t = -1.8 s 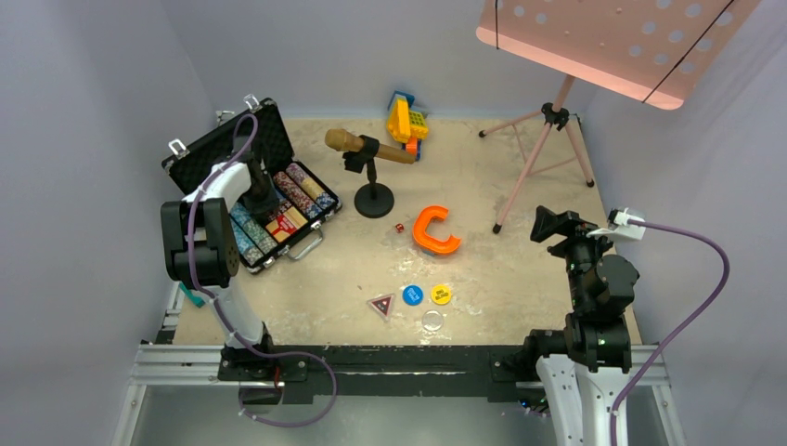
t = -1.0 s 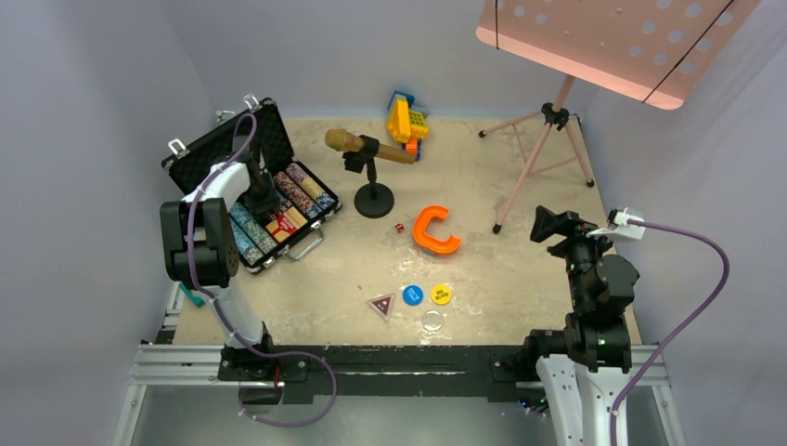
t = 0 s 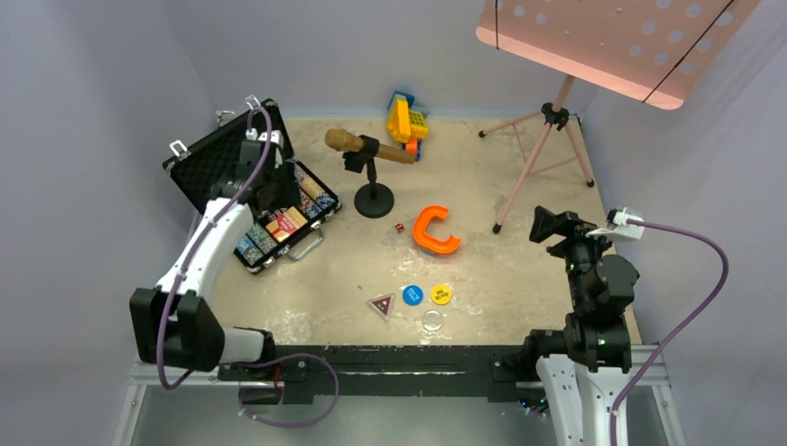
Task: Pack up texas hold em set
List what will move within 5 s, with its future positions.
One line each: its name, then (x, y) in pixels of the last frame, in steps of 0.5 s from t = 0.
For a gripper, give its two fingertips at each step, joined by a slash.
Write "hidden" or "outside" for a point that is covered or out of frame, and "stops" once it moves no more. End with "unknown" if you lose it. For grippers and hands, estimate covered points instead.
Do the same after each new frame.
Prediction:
robot's left gripper: (272, 200)/(295, 197) (332, 229)/(353, 232) (389, 229)/(403, 239) (390, 222)/(404, 232) (391, 224)/(403, 233) (397, 224)/(401, 227) (373, 236)/(378, 239) (326, 236)/(331, 238) (281, 231)/(287, 230) (258, 211)/(264, 209) (259, 215)/(265, 213)

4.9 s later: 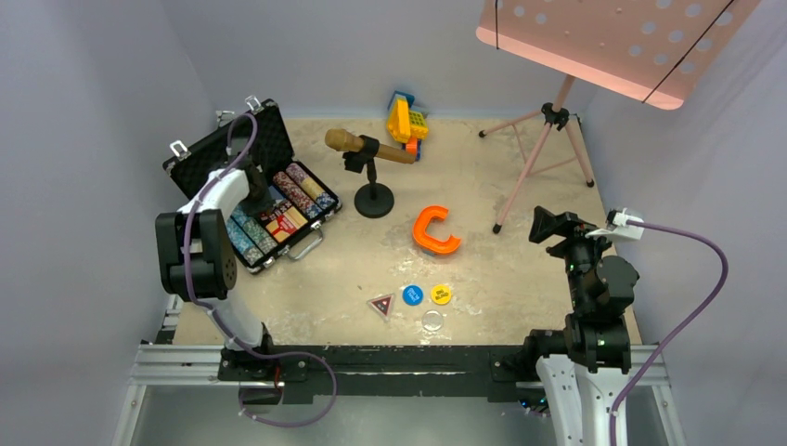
robot's left gripper: (259, 214)/(265, 213) (257, 216)/(263, 215) (257, 217)/(264, 215) (256, 215)/(267, 211) (252, 208)/(265, 203) (254, 197)/(271, 193) (280, 202)/(299, 204) (359, 239)/(372, 250) (408, 281)/(416, 295) stops

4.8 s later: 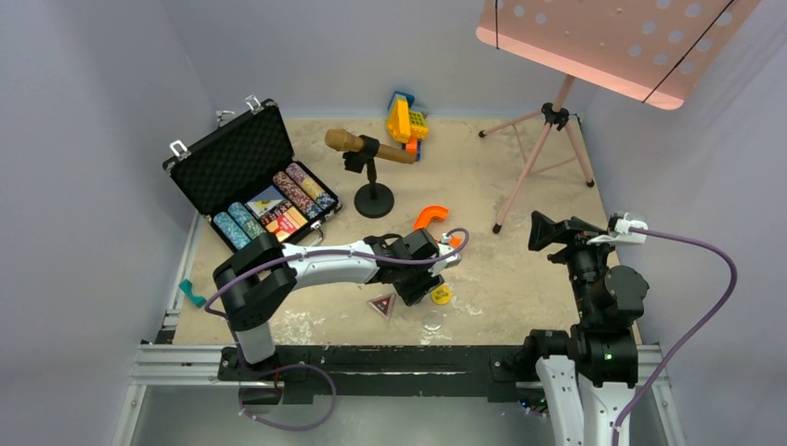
blue small blind button: (412, 294) hidden hidden hidden (406, 294) (392, 276) (346, 234) (299, 211) (289, 211) (291, 216) (293, 221)
robot's left gripper: (409, 283)/(419, 299) (408, 282)/(418, 299) (411, 285)/(420, 302) (410, 286)/(419, 302) (405, 286)/(414, 301) (393, 265)/(404, 279) (344, 224)/(359, 233) (289, 201)/(307, 206) (281, 213)/(299, 215) stops

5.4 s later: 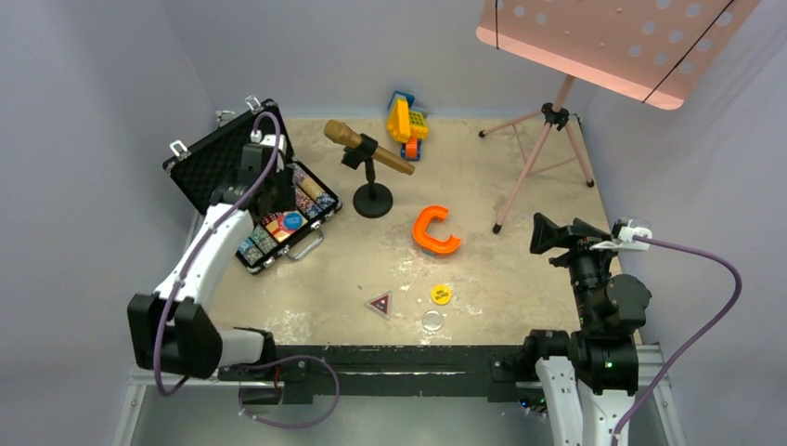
yellow big blind button: (441, 294) (441, 294) hidden hidden hidden hidden (441, 297) (440, 297) (439, 296) (408, 278) (356, 252)
robot's left gripper: (267, 201)/(289, 201) (339, 227)/(358, 236) (418, 282)/(433, 295) (440, 296)/(455, 309) (431, 286)/(449, 299) (431, 289)/(449, 302) (433, 288)/(451, 301) (434, 288)/(450, 300) (434, 287)/(449, 298) (408, 273)/(424, 282) (350, 245)/(367, 251)

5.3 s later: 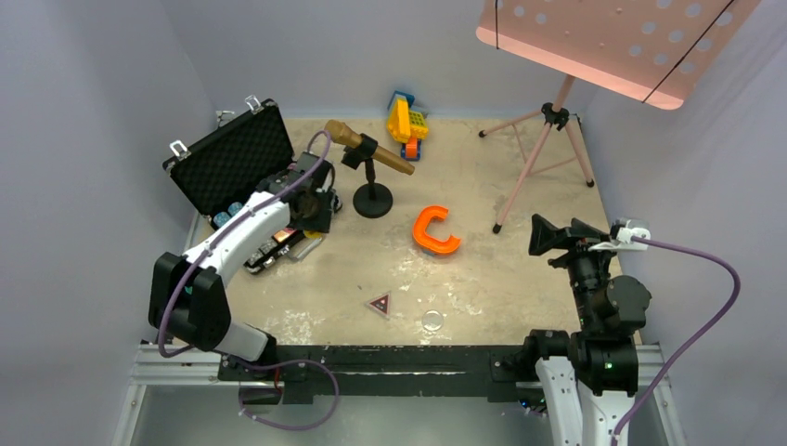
yellow big blind button: (314, 230) (292, 208) (271, 186) (265, 179) (266, 188) (266, 194) (266, 195) hidden (266, 195) stops
robot's left gripper: (303, 226)/(322, 229) (267, 202)/(286, 201) (258, 184)/(276, 183) (254, 178)/(272, 177) (252, 178)/(273, 176) (259, 182)/(280, 181) (270, 190)/(292, 190) (287, 227)/(310, 226) (316, 278)/(338, 278) (354, 287)/(375, 287) (363, 297)/(386, 298)

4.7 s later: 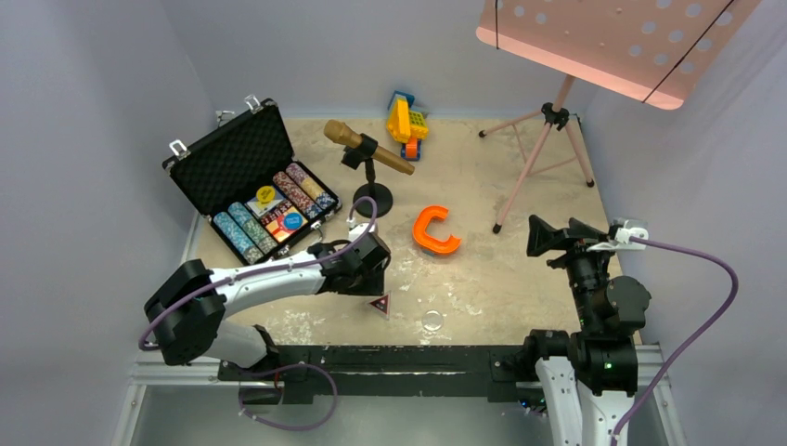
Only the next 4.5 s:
triangular all-in marker: (380, 303) (380, 303) (380, 303) (381, 303) (381, 303) (382, 304) (380, 303) (332, 266) (282, 226) (263, 209)
robot's left gripper: (358, 288)/(380, 288) (363, 299)/(386, 300) (363, 301)/(387, 303) (366, 303)/(393, 305) (365, 303)/(394, 307) (367, 303)/(394, 307) (369, 302)/(393, 305) (325, 260)/(350, 260) (261, 227)/(285, 223) (244, 209)/(268, 203)

